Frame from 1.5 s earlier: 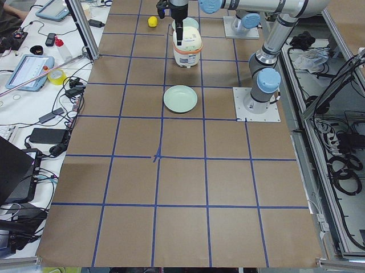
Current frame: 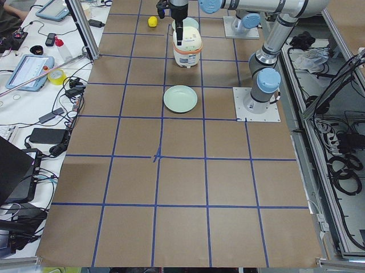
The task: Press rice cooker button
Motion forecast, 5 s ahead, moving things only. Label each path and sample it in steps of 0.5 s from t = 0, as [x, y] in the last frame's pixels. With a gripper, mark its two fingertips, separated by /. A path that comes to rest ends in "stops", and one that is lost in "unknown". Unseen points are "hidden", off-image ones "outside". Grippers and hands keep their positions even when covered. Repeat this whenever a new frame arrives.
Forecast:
right gripper: [179, 16]/[179, 15] [181, 18]/[181, 17] [183, 20]/[183, 19] [184, 23]/[184, 22] [186, 26]/[186, 25] [186, 29]/[186, 27] [186, 29]/[186, 28] [186, 29]/[186, 27] [182, 25]/[182, 24] [179, 21]/[179, 20] [178, 20]/[178, 19]

